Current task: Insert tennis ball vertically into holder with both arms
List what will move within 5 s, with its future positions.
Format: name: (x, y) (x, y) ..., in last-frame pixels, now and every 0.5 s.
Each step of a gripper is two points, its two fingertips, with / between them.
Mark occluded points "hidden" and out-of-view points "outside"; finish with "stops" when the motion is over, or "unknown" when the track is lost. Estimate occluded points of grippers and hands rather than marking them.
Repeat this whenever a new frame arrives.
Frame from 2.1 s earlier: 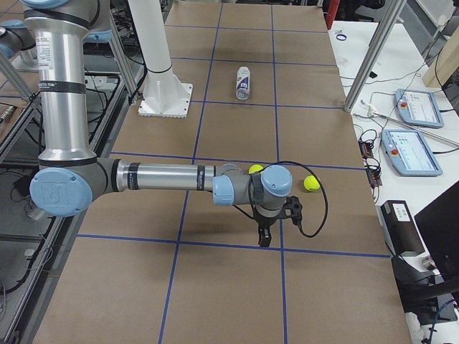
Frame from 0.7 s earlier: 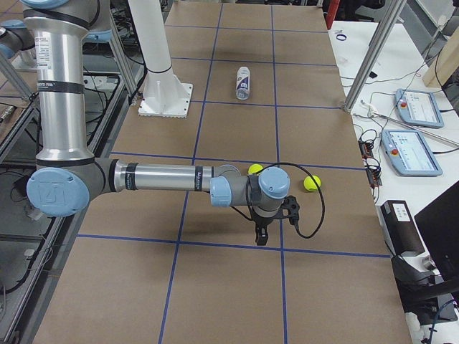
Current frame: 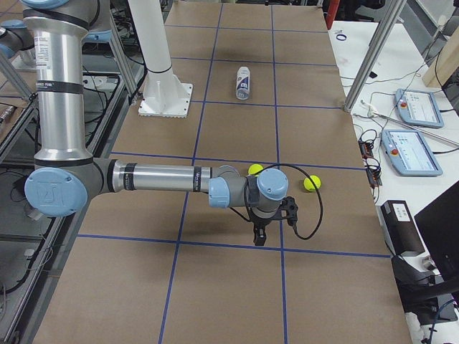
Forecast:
robot's left gripper: (266, 1)/(265, 7) (271, 6)/(267, 12) (278, 17)/(270, 22) (280, 35)/(269, 38) (274, 56)/(261, 57) (268, 69)/(253, 69) (261, 80)/(245, 80) (253, 84)/(238, 83) (251, 87)/(235, 86) (250, 91)/(235, 90) (250, 93)/(234, 92)

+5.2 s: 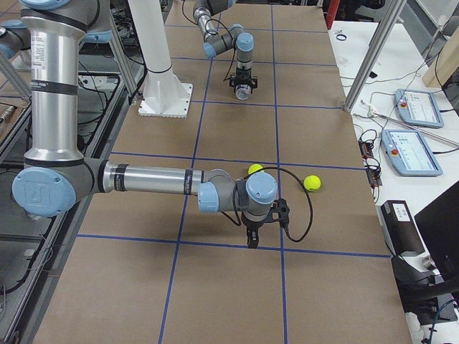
clear tennis ball can: (243, 83) (243, 83) (243, 84) (243, 84) (248, 81) (254, 77) (258, 75) (261, 74) (262, 72) (262, 71) (259, 73)
robot's left gripper: (250, 94)/(235, 93) (250, 95)/(235, 94) (250, 96)/(235, 95) (249, 96)/(235, 95) (249, 96)/(236, 95) (257, 88)/(243, 88) (269, 79)/(255, 82) (274, 69)/(260, 74) (274, 60)/(260, 64) (272, 58)/(259, 62) (268, 63)/(255, 67)
robot's right gripper: (249, 219)/(250, 243) (249, 219)/(251, 242) (249, 218)/(251, 242) (249, 218)/(251, 242) (249, 217)/(252, 240) (250, 215)/(253, 239) (256, 209)/(260, 232) (263, 206)/(268, 229) (266, 202)/(271, 225) (267, 192)/(272, 215) (266, 172)/(268, 193)

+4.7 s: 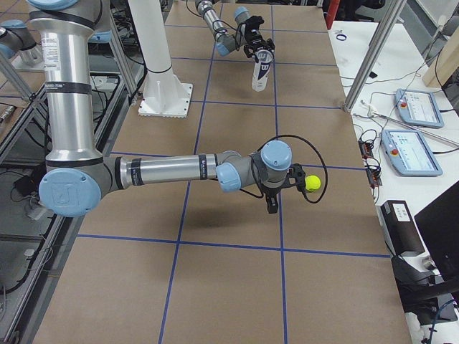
clear tennis ball can: (262, 70) (258, 75) (254, 79) (253, 80) (253, 80) (252, 81) (249, 84) (247, 85) stops
yellow tennis ball: hidden hidden (256, 172) (257, 170) (258, 167) (261, 158) (269, 121) (269, 94) (262, 75) (255, 62) (252, 63)
robot's left gripper: (272, 59)/(258, 63) (266, 64)/(253, 68) (264, 66)/(251, 70) (263, 67)/(249, 71) (262, 67)/(249, 71) (262, 68)/(249, 72) (259, 70)/(246, 74) (258, 70)/(245, 74) (256, 72)/(243, 75) stops
robot's right gripper: (266, 186)/(270, 208) (267, 168)/(267, 188) (266, 160)/(265, 179) (259, 159)/(257, 176) (255, 163)/(253, 179) (260, 158)/(259, 169) (271, 119)/(269, 130) (268, 82)/(263, 93) (261, 62)/(256, 73) (255, 59)/(251, 70) (252, 60)/(247, 70)

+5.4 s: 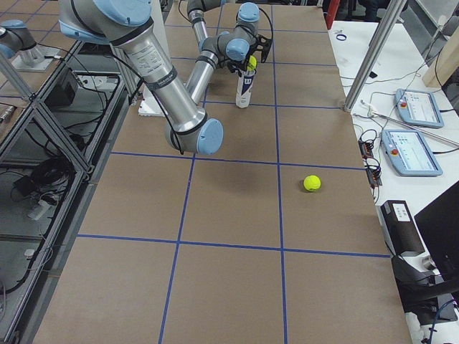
yellow tennis ball: (249, 63) (247, 64) (246, 65) (245, 65) (245, 72) (245, 83) (244, 94) (244, 100) stops
robot's right gripper: (249, 61)/(244, 71) (247, 62)/(242, 72) (246, 63)/(241, 73) (245, 63)/(241, 73) (246, 60)/(240, 74) (246, 59)/(240, 73) (257, 70)/(250, 84) (291, 108)/(287, 123) (322, 152)/(320, 168) (324, 168)/(323, 183) (318, 178)/(318, 192)

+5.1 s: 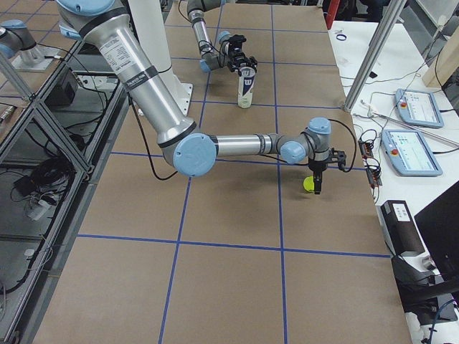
yellow tennis ball: (312, 183) (312, 184) (312, 184) (312, 182) (299, 154) (278, 108) (260, 75) (248, 64) (245, 60) (246, 60) (246, 77)
robot's right gripper: (317, 179)/(317, 193) (316, 178)/(316, 193) (314, 179)/(315, 192) (313, 181)/(314, 192) (314, 157)/(313, 168) (289, 100)/(285, 111) (260, 69)/(253, 79) (249, 59)/(243, 69) stops

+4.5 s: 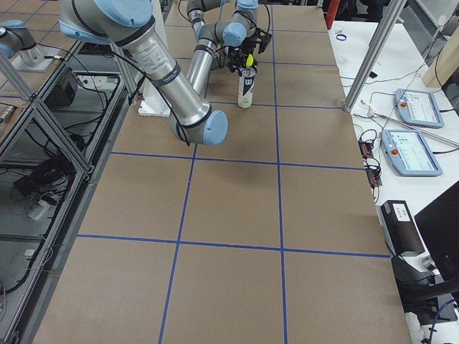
yellow tennis ball: (246, 60) (246, 77) (245, 89) (245, 89) hidden hidden hidden (245, 89) stops
robot's left gripper: (255, 73)/(241, 76) (255, 73)/(241, 76) (255, 72)/(241, 76) (254, 61)/(239, 64) (255, 37)/(241, 41) (278, 23)/(270, 29) (292, 16)/(288, 23) (289, 11)/(287, 16) (284, 5)/(281, 13) (275, 3)/(274, 8) outside
robot's right gripper: (250, 59)/(244, 68) (251, 57)/(243, 70) (250, 57)/(242, 70) (254, 60)/(246, 72) (262, 79)/(255, 92) (275, 116)/(271, 130) (282, 148)/(280, 164) (279, 158)/(278, 176) (280, 178)/(281, 199) (279, 197)/(283, 220) (279, 210)/(281, 235)

